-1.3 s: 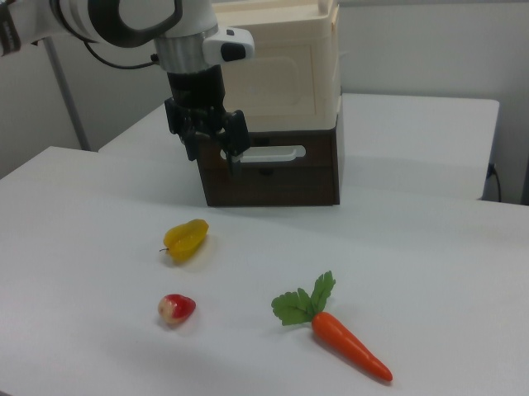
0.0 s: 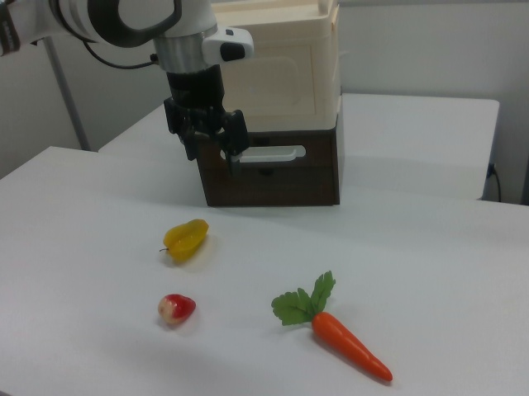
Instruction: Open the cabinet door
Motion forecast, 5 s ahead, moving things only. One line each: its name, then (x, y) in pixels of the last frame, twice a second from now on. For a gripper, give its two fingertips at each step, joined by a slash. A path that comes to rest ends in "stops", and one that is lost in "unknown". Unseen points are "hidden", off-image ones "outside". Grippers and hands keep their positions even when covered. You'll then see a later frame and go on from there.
gripper: (234, 171)/(197, 158) (235, 171)/(196, 159) (237, 172)/(196, 157) (241, 154)/(201, 141) (240, 118)/(204, 110) (232, 107)/(199, 101) (221, 102)/(191, 94) (209, 91)/(192, 87) (209, 89)/(203, 88) (206, 93)/(199, 92) (203, 108)/(196, 106)

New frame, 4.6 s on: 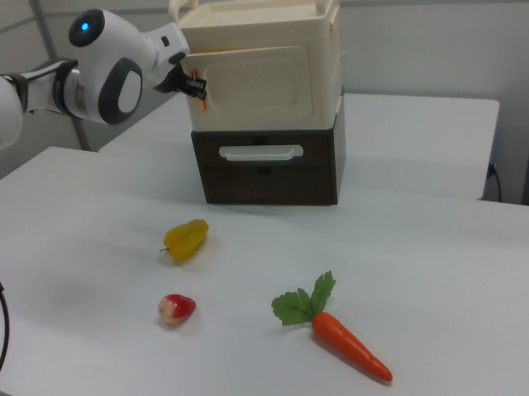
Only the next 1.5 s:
cream cabinet door with orange handle: (250, 83) (253, 89) (257, 94) (259, 97)
gripper: (204, 95)/(197, 94) (206, 116)/(199, 114) (228, 159)/(204, 148) (207, 185)/(174, 172)

